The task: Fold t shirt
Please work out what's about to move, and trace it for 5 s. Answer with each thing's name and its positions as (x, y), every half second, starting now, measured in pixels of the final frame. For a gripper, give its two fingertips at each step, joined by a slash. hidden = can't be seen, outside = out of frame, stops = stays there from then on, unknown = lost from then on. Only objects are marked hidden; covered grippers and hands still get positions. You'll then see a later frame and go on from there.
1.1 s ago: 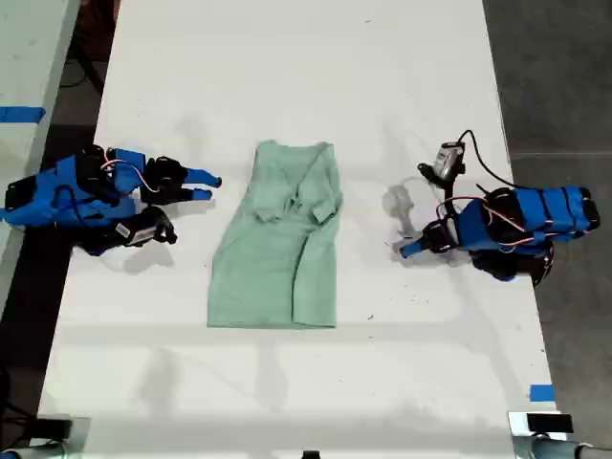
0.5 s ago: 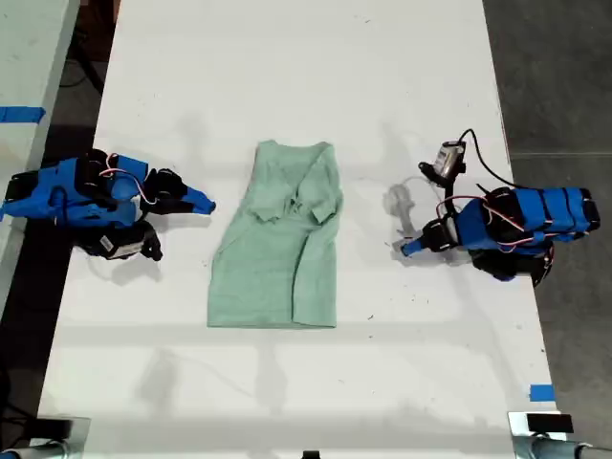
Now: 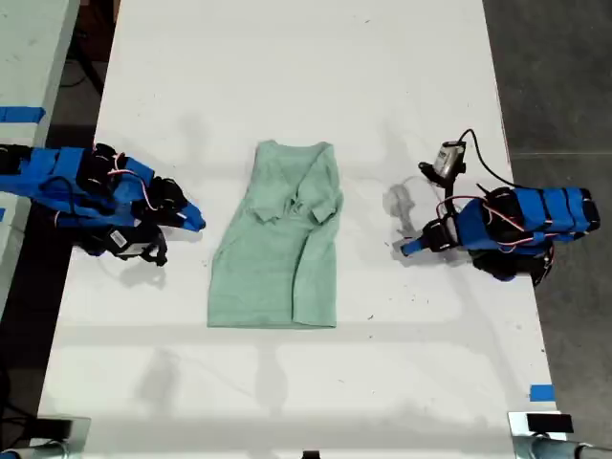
mint green t-shirt: (282, 242) (282, 242) (284, 241) (288, 239) (292, 237) stops
robot's left gripper: (206, 225)/(206, 225) (219, 265)/(230, 266) (214, 278)/(227, 278) (227, 281)/(229, 281) (257, 271)/(258, 271) (302, 277)/(311, 277) (273, 252)/(274, 252) (216, 227)/(216, 227) (212, 214)/(212, 214) stops

